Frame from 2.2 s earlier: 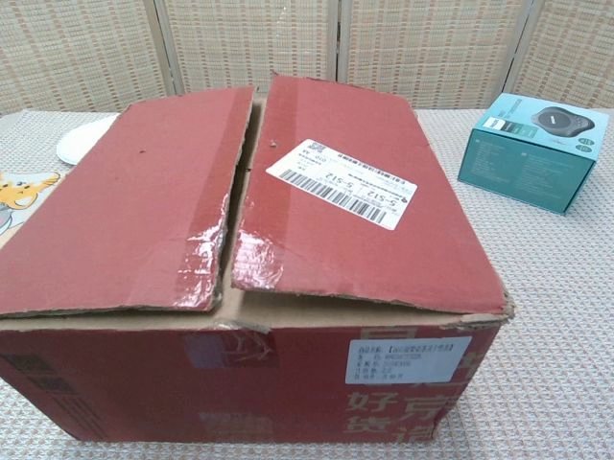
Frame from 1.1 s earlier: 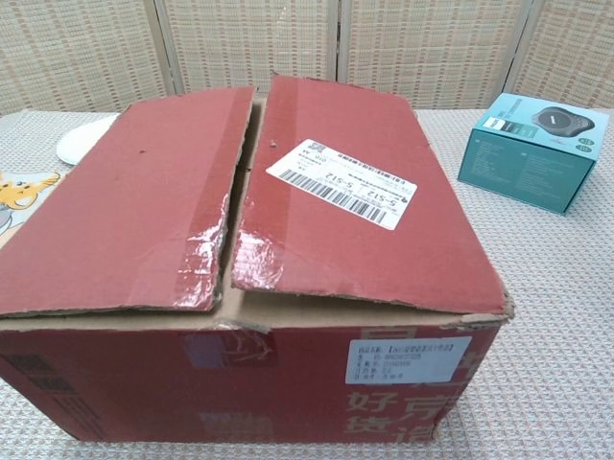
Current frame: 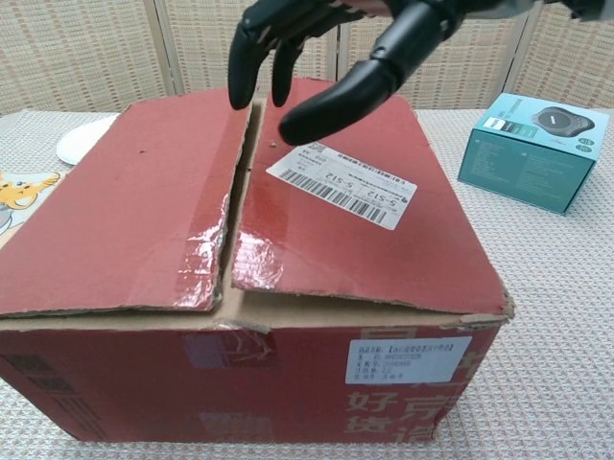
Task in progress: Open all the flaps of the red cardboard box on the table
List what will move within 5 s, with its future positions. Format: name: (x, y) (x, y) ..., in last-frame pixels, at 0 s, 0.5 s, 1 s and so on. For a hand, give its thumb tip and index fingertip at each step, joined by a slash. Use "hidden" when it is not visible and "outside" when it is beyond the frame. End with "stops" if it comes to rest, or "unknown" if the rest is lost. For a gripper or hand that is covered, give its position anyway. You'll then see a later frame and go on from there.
left robot hand: outside outside outside outside outside outside outside (54, 106)/(155, 63) (165, 115)/(272, 115) (223, 197)/(299, 175) (222, 227)/(266, 201)
right robot hand: (284, 131)/(239, 104) (203, 206)/(203, 175) (207, 227)/(224, 189) (238, 206)/(264, 170) (300, 73)/(313, 65) outside outside outside outside outside outside

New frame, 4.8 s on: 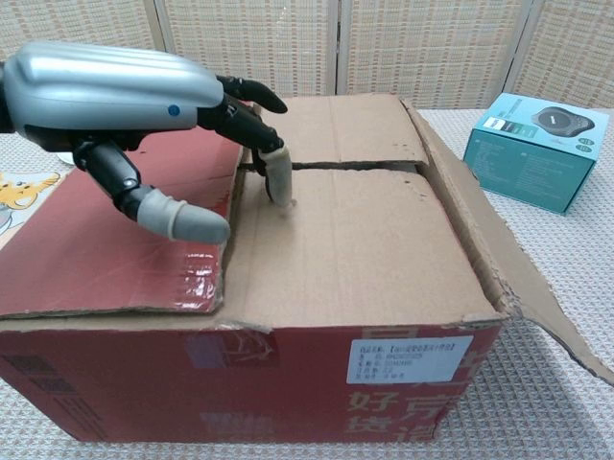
left robot hand: (226, 231)/(283, 202) (212, 219)/(233, 199) (141, 87)/(179, 110) outside outside outside outside (0, 81)/(51, 11) (0, 83)/(45, 13) (0, 78)/(37, 7) outside
right robot hand: outside outside outside outside outside outside (563, 146)/(495, 20) (460, 162)/(391, 35) (375, 168)/(313, 48) (351, 126)/(332, 12) (353, 4)/(336, 0)

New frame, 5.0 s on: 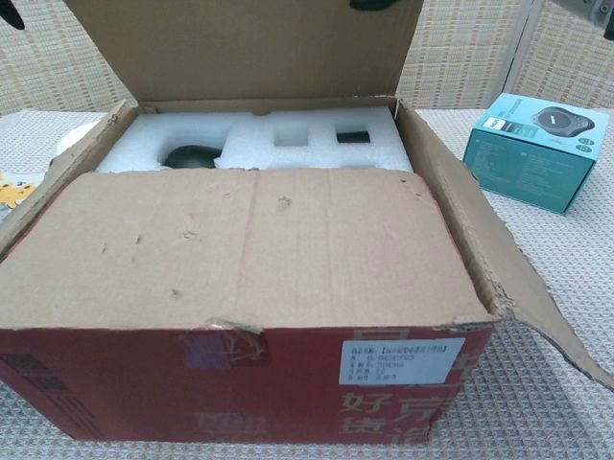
left robot hand: outside (0, 75)/(32, 6) (0, 77)/(32, 9) (0, 77)/(35, 9) (0, 81)/(32, 14) (0, 85)/(24, 19) (0, 85)/(20, 18) (0, 79)/(23, 11) outside outside outside
right robot hand: (353, 4)/(336, 0) outside outside (478, 81)/(429, 30) (444, 136)/(376, 95) (399, 184)/(339, 137) (392, 143)/(330, 123) (422, 0)/(341, 47) (537, 0)/(432, 29) (612, 0)/(555, 11) (612, 0)/(471, 67)

